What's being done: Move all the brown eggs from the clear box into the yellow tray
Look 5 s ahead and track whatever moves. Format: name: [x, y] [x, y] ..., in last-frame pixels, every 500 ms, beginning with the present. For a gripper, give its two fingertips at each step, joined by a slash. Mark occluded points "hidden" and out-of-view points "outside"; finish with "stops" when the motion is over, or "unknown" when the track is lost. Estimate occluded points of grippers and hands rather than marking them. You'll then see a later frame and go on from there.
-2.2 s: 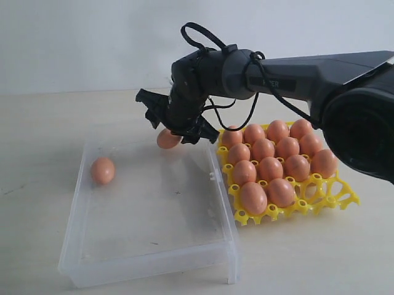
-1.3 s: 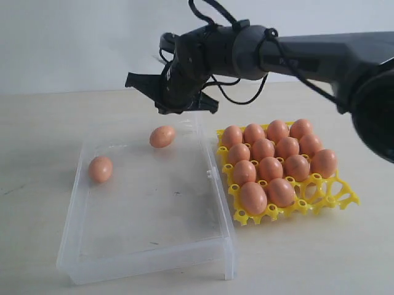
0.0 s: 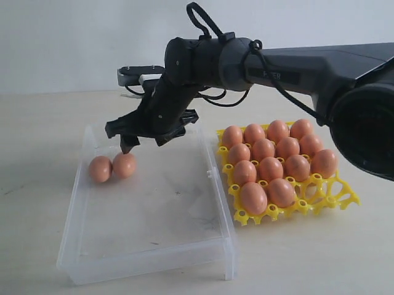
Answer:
brown egg: [124, 165] [124, 163] [124, 163] [124, 164] [129, 160] [157, 138] [259, 103] [304, 148] [311, 165] [313, 172] [314, 173]
robot's right gripper: [124, 148]/[158, 142] [103, 151]/[139, 150] [105, 157]/[140, 156] [112, 149]/[146, 150] [119, 164]/[144, 164] [124, 124]/[148, 119] [242, 108]/[271, 105] [292, 155]/[322, 154] [299, 172]/[329, 174] [300, 175]/[330, 179] [297, 173]/[326, 177]

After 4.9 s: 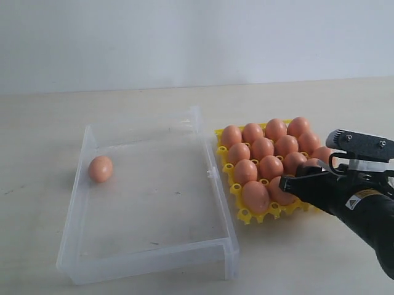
brown egg: [314, 173] [313, 176] [311, 184] stops
robot's right gripper: [298, 173]/[327, 177] [297, 176]/[325, 180] [302, 150]/[333, 148] [289, 102]/[289, 102] [288, 102]/[289, 102] [288, 102]/[288, 102] [216, 87]/[217, 86] [129, 120]/[140, 120] [84, 161]/[115, 165] [99, 141]/[128, 146] [97, 147]/[127, 151]

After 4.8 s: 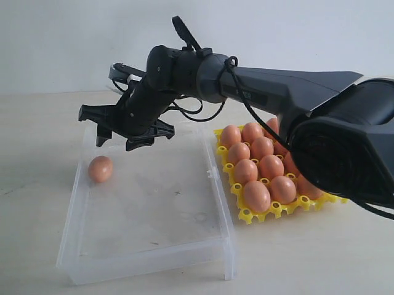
brown egg: [100, 169] [100, 169] hidden hidden hidden [328, 109] [346, 133] [342, 159] [338, 167] [337, 175] [337, 180]
robot's right gripper: [100, 142]/[129, 147] [93, 151]/[123, 156] [91, 160]/[120, 165] [87, 166]/[113, 167] [154, 88]/[181, 86] [294, 107]/[324, 101] [335, 133]/[368, 130] [325, 168]/[356, 164] [322, 172]/[351, 168] [320, 173]/[358, 167] outside

